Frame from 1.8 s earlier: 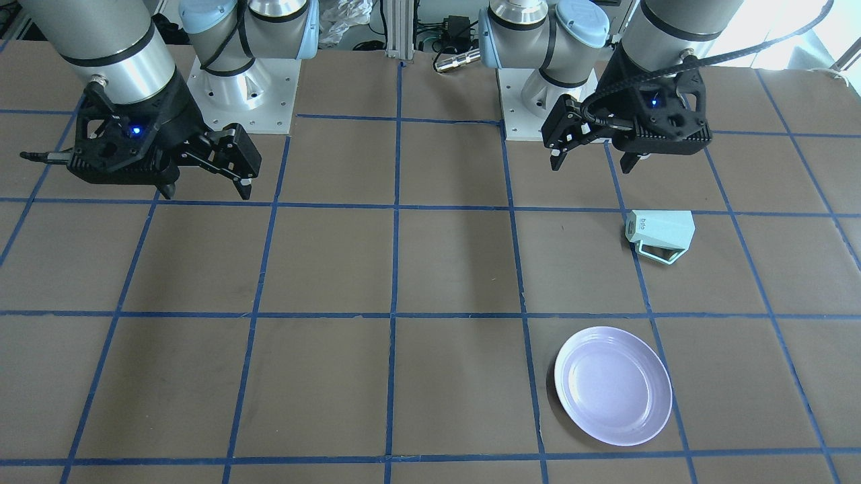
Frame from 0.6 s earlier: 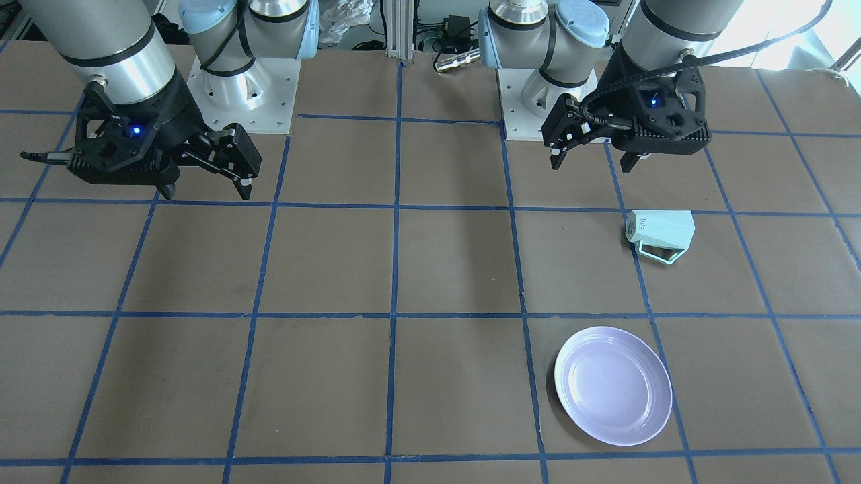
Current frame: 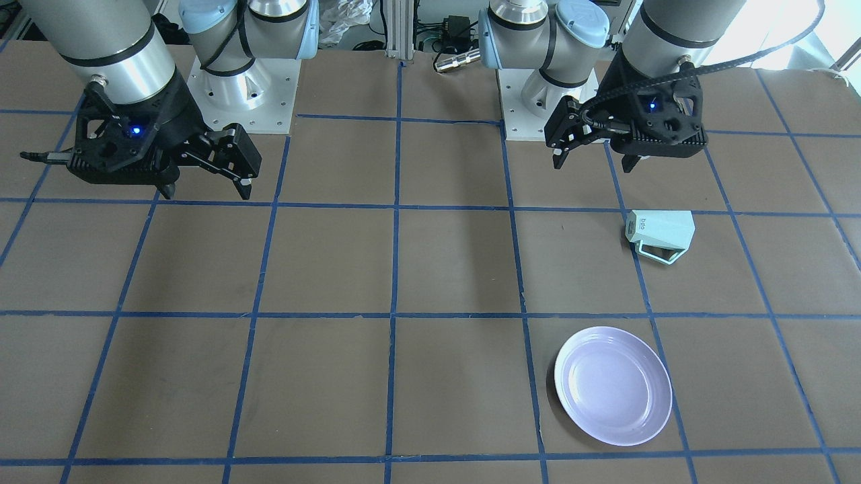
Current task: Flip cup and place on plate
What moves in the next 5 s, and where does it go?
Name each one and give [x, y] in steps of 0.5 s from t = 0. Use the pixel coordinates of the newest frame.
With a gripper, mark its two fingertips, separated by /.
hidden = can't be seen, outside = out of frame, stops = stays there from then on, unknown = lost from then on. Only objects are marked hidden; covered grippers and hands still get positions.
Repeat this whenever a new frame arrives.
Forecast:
mint green faceted cup: [661, 233] [661, 233] [661, 233] [661, 233] [661, 233] [661, 233] [661, 233] [663, 227] [666, 219] [675, 218] [686, 220]
robot's left gripper: [622, 168]/[559, 165] [686, 176]/[626, 172] [738, 184]/[689, 173] [736, 193]/[702, 179] [716, 207]/[694, 191] [694, 217]/[680, 199] [677, 219]/[668, 199] [663, 214]/[660, 204] [666, 205]/[665, 202] [697, 195]/[697, 194] [705, 192]/[704, 191]

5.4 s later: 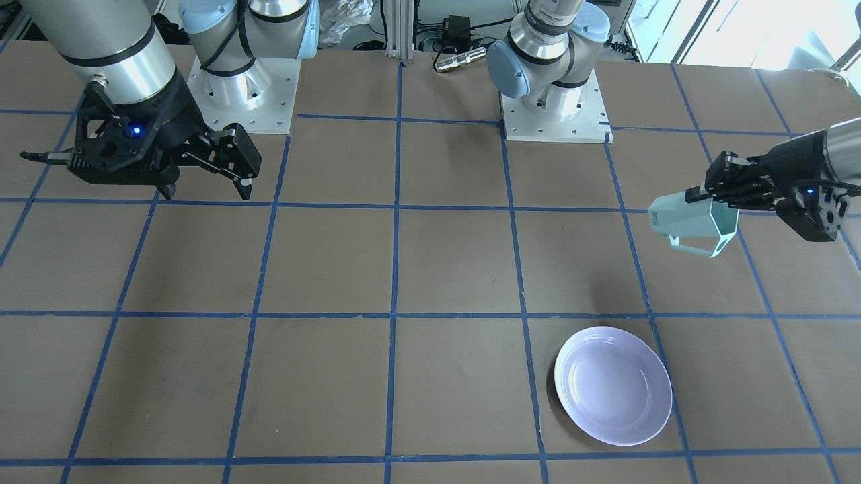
mint green faceted cup: [694, 222] [675, 271] [655, 320] [642, 350] [633, 361] [626, 372] [627, 368] stops
robot's left gripper: [687, 199]/[686, 198] [658, 236]/[655, 235] [638, 292]/[635, 290] [620, 334]/[617, 332] [611, 350]/[608, 349] [609, 350]/[606, 349] [621, 354]/[593, 338] [632, 322]/[584, 296] [622, 256]/[566, 240] [607, 188]/[546, 185] [605, 161]/[545, 164]

